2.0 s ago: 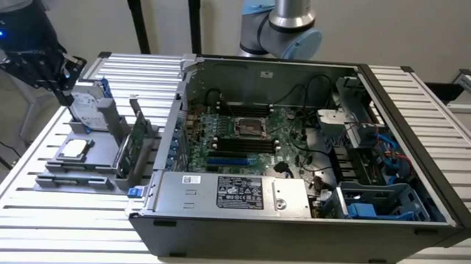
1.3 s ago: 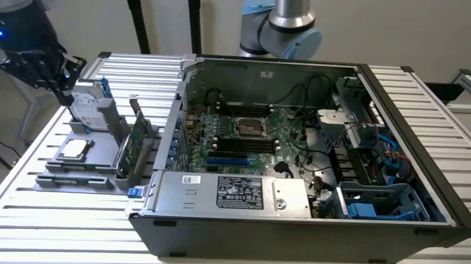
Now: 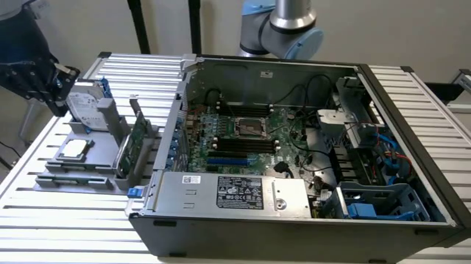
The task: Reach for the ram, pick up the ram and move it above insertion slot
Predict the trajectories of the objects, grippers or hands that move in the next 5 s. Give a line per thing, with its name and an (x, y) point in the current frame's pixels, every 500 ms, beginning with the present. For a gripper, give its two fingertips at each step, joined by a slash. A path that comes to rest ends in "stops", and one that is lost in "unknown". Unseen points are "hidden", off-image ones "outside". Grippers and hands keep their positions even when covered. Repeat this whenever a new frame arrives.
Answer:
gripper: (63, 113)/(62, 113) (57, 122)/(57, 122) (54, 129)/(53, 129) stops

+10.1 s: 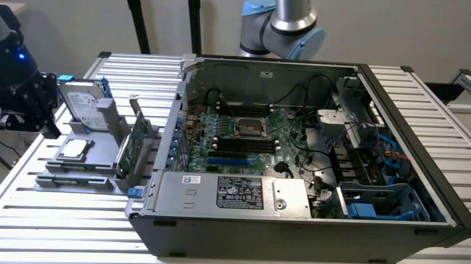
gripper: (54, 136)/(54, 136) (55, 135)/(54, 137) (57, 132)/(51, 141) (59, 135)/(52, 147) (60, 140)/(53, 152) (61, 145)/(54, 157) (63, 150)/(55, 162) (65, 153)/(57, 165) (67, 156)/(59, 168) (69, 159)/(61, 171) (71, 162)/(64, 174)

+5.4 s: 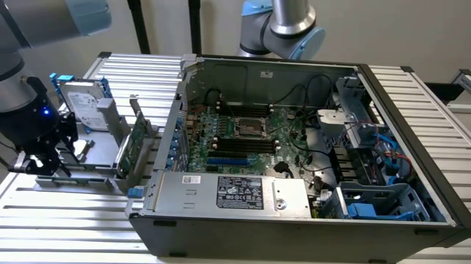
gripper: (73, 164)/(65, 176) (74, 167)/(67, 179) (76, 170)/(69, 181) (77, 172)/(70, 184) (78, 174)/(71, 186) (79, 173)/(72, 185) (79, 174)/(72, 185) (79, 175)/(73, 186) (79, 175)/(73, 186) (78, 179)/(75, 183) (77, 180)/(75, 182)

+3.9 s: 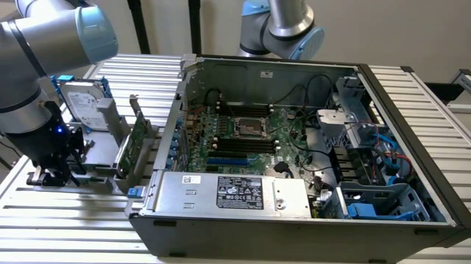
gripper: (79, 175)/(73, 186) (78, 178)/(75, 183) (77, 180)/(76, 182) (76, 180)/(75, 182) (76, 180)/(75, 182) (76, 180)/(75, 182) (76, 180)/(75, 182) (76, 180)/(75, 182) (76, 180)/(75, 181) (75, 178)/(74, 180) (72, 175)/(71, 176)

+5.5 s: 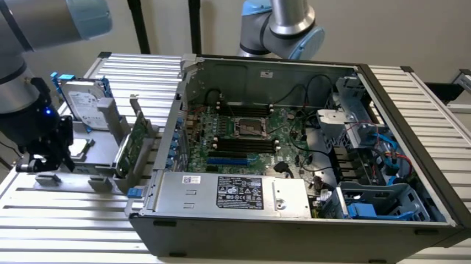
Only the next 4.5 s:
green RAM stick: (66, 169) (63, 162) (61, 155) (59, 147) (59, 138) (61, 130) (70, 124) (82, 121) (95, 119) (109, 117)
gripper: (68, 168)/(67, 170) (65, 161)/(65, 163) (64, 154)/(63, 155) (63, 145)/(63, 147) (65, 137)/(64, 138) (69, 128)/(69, 129) (79, 121)/(78, 123) (92, 119)/(91, 121) (106, 117)/(105, 119) (120, 115)/(119, 117)

